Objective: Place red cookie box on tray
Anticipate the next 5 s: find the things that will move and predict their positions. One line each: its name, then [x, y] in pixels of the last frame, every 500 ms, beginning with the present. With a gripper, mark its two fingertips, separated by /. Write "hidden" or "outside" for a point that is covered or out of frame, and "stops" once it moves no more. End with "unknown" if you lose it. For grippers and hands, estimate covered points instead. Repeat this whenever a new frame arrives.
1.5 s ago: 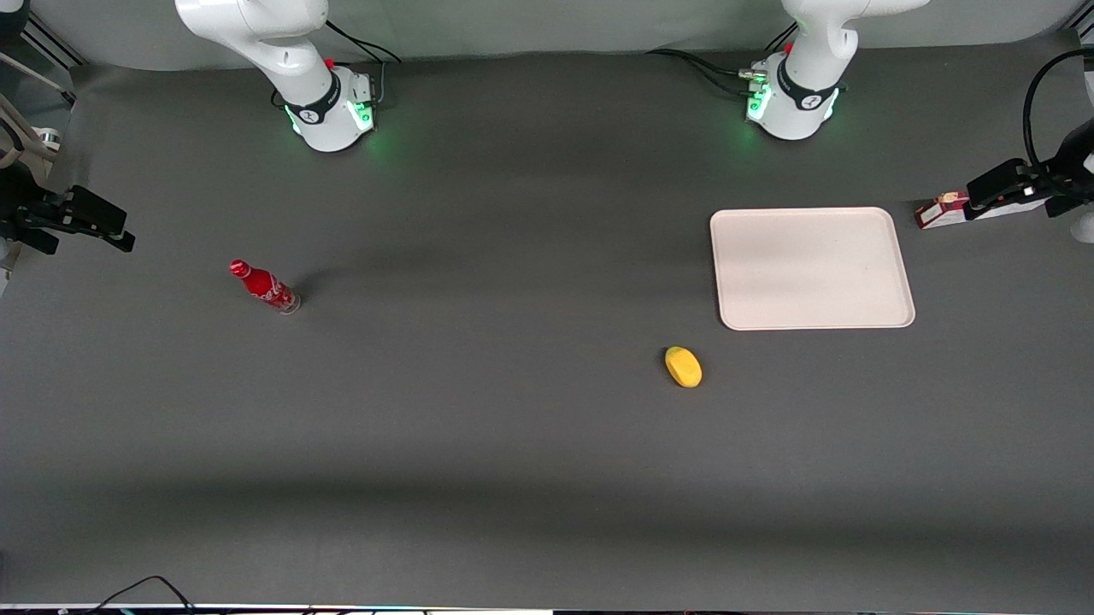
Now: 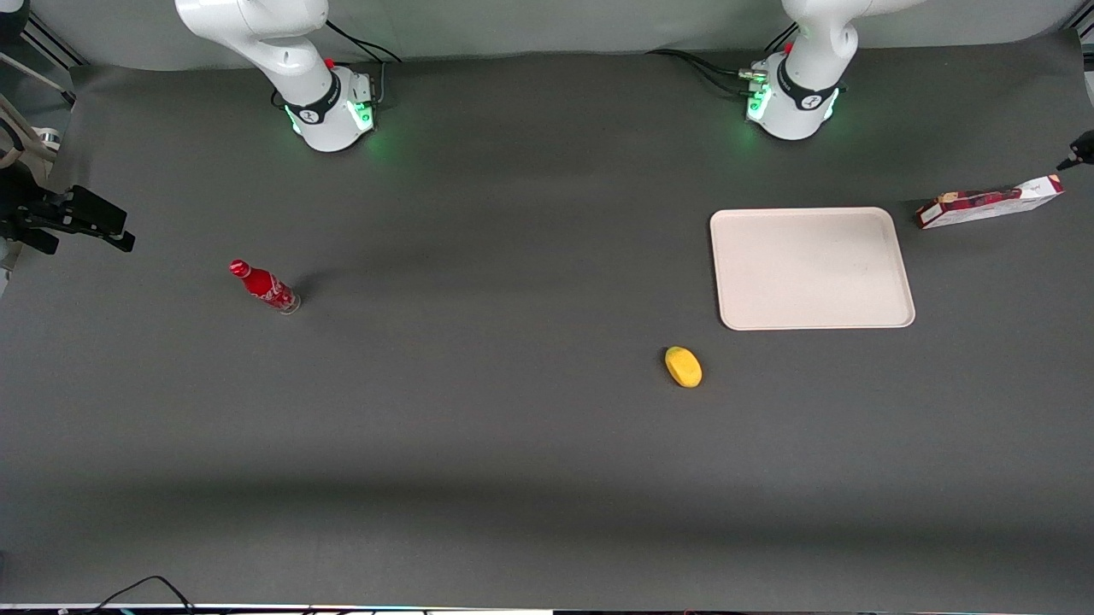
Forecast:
red cookie box: [988, 203] [988, 203] [988, 203] [988, 203] [988, 203] [988, 204] [991, 210] [1023, 205] [973, 222] [930, 239] [898, 254]
right gripper: [1058, 167]/[1084, 176] [1024, 150]/[1062, 193] [997, 155]/[1032, 195] [985, 167]/[1018, 204] [982, 178]/[1011, 213] [987, 192]/[1004, 215] [1001, 196]/[1012, 209] [1043, 177]/[1053, 190] [974, 198]/[979, 209] [926, 219]/[929, 228] [894, 239]/[898, 247]

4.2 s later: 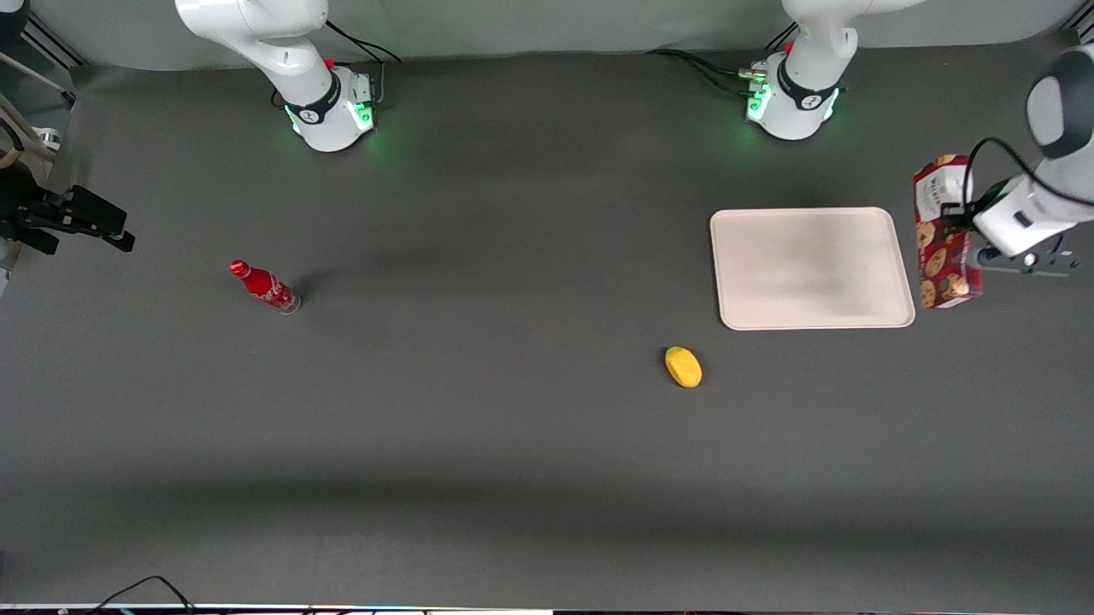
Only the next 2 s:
red cookie box: [947, 231] [915, 246] [890, 257] stops
right gripper: [942, 208]/[945, 219] [911, 228]/[914, 237] [887, 239]/[891, 248] stops

